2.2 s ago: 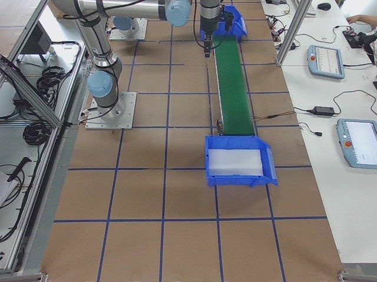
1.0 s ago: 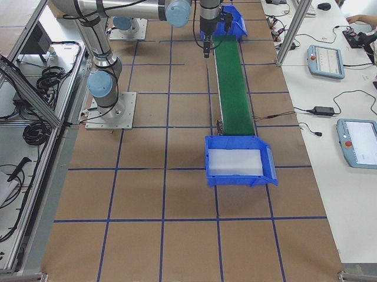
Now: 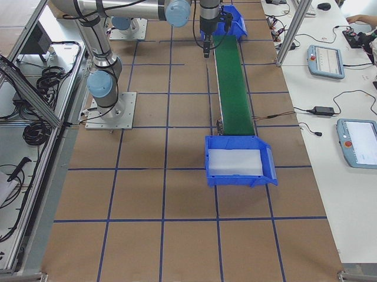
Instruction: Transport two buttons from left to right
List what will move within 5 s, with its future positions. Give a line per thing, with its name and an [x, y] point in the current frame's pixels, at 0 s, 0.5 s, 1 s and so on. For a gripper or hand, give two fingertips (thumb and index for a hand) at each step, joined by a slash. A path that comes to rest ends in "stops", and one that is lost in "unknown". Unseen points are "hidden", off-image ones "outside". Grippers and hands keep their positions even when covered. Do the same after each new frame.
left gripper (near arm): [206, 58]/[206, 56] [206, 58]/[206, 56] [207, 58]/[207, 56] [211, 57]/[211, 55] [215, 56]/[215, 54] [218, 55]/[218, 53] [217, 54]/[217, 53] stops
right gripper (far arm): outside outside outside [226, 33]/[226, 31] [226, 39]/[226, 36] [227, 42]/[227, 39] [226, 38]/[226, 35] [225, 34]/[225, 31] [225, 31]/[225, 28] outside outside

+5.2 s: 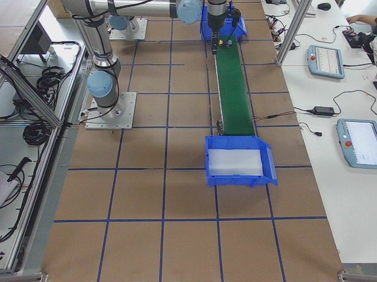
hand (near person) on the left: outside outside outside outside outside outside [319, 133]/[315, 133] [320, 133]/[316, 133] [320, 133]/[316, 133] [320, 133]/[316, 133] [338, 127]/[333, 127]

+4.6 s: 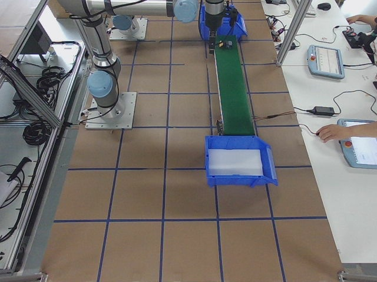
yellow-capped black push button: [226, 45] [226, 46] [226, 47] [226, 48] [226, 50] [227, 51] [227, 53] [227, 54] [227, 55] stops
hand (near person) on the left: [320, 133]/[316, 133] [343, 125]/[337, 125] outside outside outside outside outside outside outside outside outside

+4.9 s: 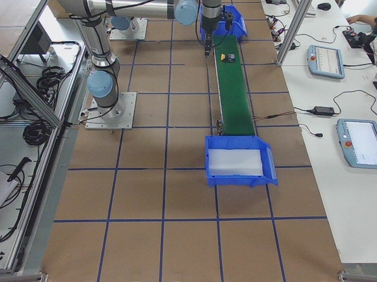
yellow-capped black push button: [228, 58] [228, 59] [228, 60] [228, 62] [229, 63] [229, 65] [229, 66] [229, 68] [230, 70] stops
left gripper (near arm): [207, 56]/[207, 54] [207, 56]/[207, 54] [207, 56]/[207, 54] [207, 56]/[207, 54] [207, 56]/[207, 54] [206, 56]/[206, 55] [206, 56]/[206, 55] [206, 56]/[206, 55] [207, 57]/[207, 55] [209, 57]/[209, 55] [214, 64]/[214, 61]

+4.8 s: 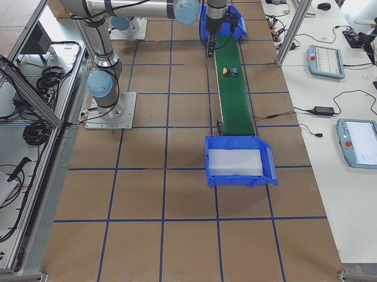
yellow-capped black push button: [230, 72] [230, 73] [231, 75] [231, 76] hidden hidden hidden hidden [233, 86] [233, 88] [233, 89]
left gripper (near arm): [210, 58]/[210, 55] [218, 70]/[218, 68] [226, 83]/[227, 80] [232, 92]/[234, 89] [238, 98]/[239, 95] [243, 104]/[244, 101] stops
right gripper (far arm): outside outside outside outside outside outside outside outside [221, 8]/[221, 6] [220, 14]/[220, 12] [220, 19]/[220, 16]

